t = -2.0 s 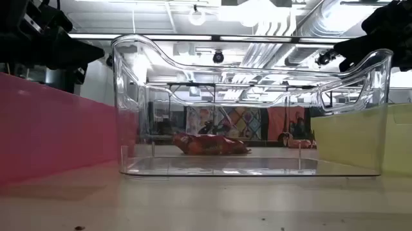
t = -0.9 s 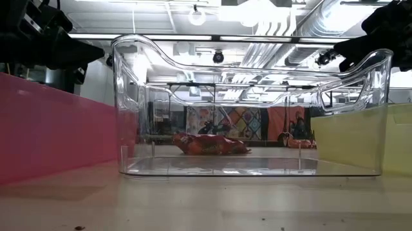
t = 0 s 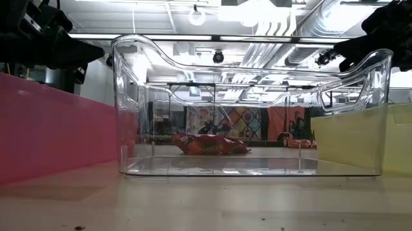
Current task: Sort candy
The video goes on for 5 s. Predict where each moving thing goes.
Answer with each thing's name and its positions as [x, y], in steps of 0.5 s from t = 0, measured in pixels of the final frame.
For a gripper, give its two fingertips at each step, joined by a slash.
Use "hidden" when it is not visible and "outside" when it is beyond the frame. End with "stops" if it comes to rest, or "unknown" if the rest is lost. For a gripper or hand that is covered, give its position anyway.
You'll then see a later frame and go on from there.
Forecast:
red candy packet: [187, 142] [187, 142] [187, 142] [187, 142] [187, 142] [186, 142] [187, 132] [183, 50] hidden hidden [42, 23]
robot's left gripper: [105, 54]/[105, 54] [100, 6]/[100, 6] [143, 40]/[144, 33] [150, 119]/[159, 110] [169, 138]/[179, 126] [175, 143]/[183, 133] [188, 125]/[189, 125] [181, 34]/[181, 34] outside outside outside

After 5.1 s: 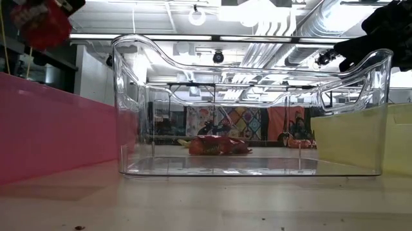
red candy packet: [298, 143] [298, 143] [298, 143] [298, 143] [298, 143] [298, 143] [298, 143] [298, 143] [298, 143] [298, 143] [274, 95]
robot's left gripper: [47, 11]/[47, 11] [62, 33]/[43, 18] outside outside outside outside outside outside outside stops
robot's right gripper: [336, 50]/[336, 50] [336, 50]/[336, 50] [336, 50]/[336, 50] [326, 16]/[326, 16] outside [269, 0]/[269, 0] [283, 75]/[293, 75] [305, 126]/[317, 124] [307, 141]/[319, 139] [309, 141]/[310, 141] [281, 90]/[281, 90]

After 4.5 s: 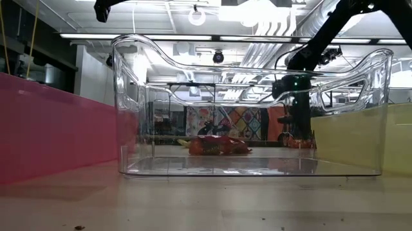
red candy packet: [298, 143] [274, 95] [255, 53] [242, 21] hidden hidden hidden hidden [109, 16] hidden hidden
robot's right gripper: [309, 141]/[310, 141] [281, 90]/[281, 90] [242, 45]/[242, 45] [234, 17]/[234, 17] outside outside outside outside [97, 28]/[99, 32] [116, 15]/[123, 38] [221, 32]/[221, 45]

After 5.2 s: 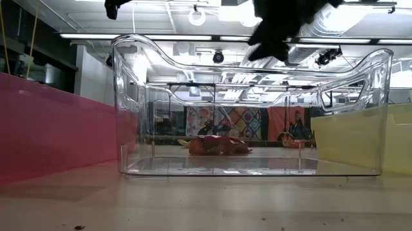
robot's left gripper: outside [158, 5]/outside [28, 42]/[17, 26] outside outside outside outside outside outside outside outside
robot's right gripper: [250, 45]/[251, 60] [253, 33]/[255, 52] [251, 33]/[254, 52] [251, 33]/[254, 52] [251, 34]/[254, 52] [250, 34]/[253, 52] stops

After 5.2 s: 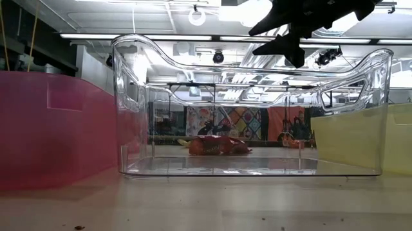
robot's left gripper: outside outside outside outside outside outside [103, 52]/[103, 52] [97, 56]/[91, 38] [154, 10]/outside [159, 12]/outside [159, 12]/outside
robot's right gripper: [249, 36]/[252, 53] [249, 36]/[252, 53] [249, 36]/[252, 53] [249, 36]/[252, 53] [248, 35]/[252, 52] outside/[244, 21] outside outside outside outside outside

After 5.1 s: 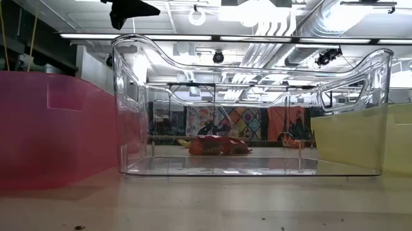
red candy packet: hidden hidden hidden hidden [327, 6] [194, 6] [103, 9] hidden hidden hidden hidden
robot's left gripper: [159, 12]/outside [159, 12]/outside [159, 10]/outside [159, 9]/outside outside outside [160, 1]/outside outside outside outside [143, 11]/outside
robot's right gripper: outside outside outside outside [321, 6]/[321, 6] outside outside outside/[78, 13] [175, 48]/[174, 61] [250, 75]/[249, 86] [237, 82]/[253, 97]

